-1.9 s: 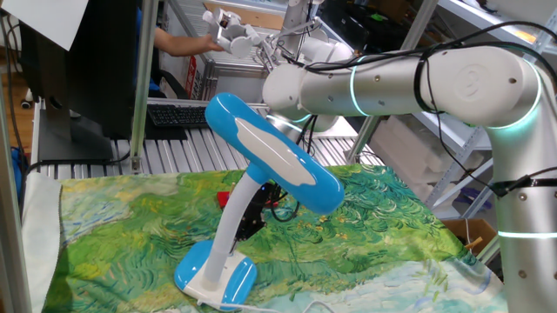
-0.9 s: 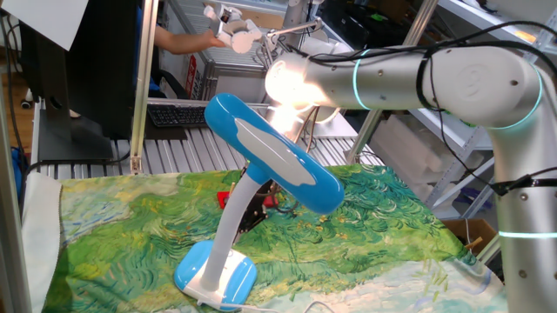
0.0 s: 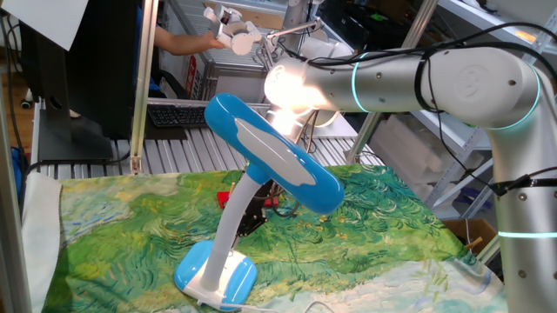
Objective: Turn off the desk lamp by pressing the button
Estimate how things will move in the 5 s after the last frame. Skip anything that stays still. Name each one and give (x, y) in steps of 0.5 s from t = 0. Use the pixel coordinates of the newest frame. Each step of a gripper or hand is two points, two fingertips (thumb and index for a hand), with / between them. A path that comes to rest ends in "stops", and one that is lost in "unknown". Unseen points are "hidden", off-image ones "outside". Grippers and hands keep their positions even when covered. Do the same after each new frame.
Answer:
gripper: (229, 249)/(229, 249) (228, 250)/(228, 250) (228, 253)/(228, 253) (227, 253)/(227, 253) (227, 253)/(227, 253) (226, 253)/(226, 253) (227, 253)/(227, 253) (227, 255)/(227, 255) (228, 240)/(228, 240) (231, 239)/(231, 239) (238, 229)/(238, 229)

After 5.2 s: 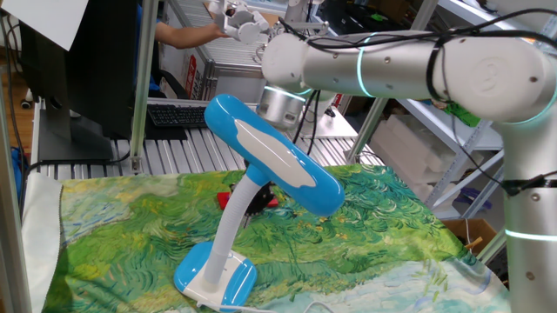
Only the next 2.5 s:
human hand on the right: (235, 23)/(243, 28) (240, 22)/(248, 26) (246, 18)/(254, 23) (250, 14)/(258, 19) (254, 12)/(262, 17) (256, 11)/(264, 16)
gripper: (241, 229)/(241, 229) (253, 225)/(253, 225) (265, 218)/(265, 218) (272, 208)/(272, 208) (281, 196)/(281, 196) (285, 195)/(285, 195)

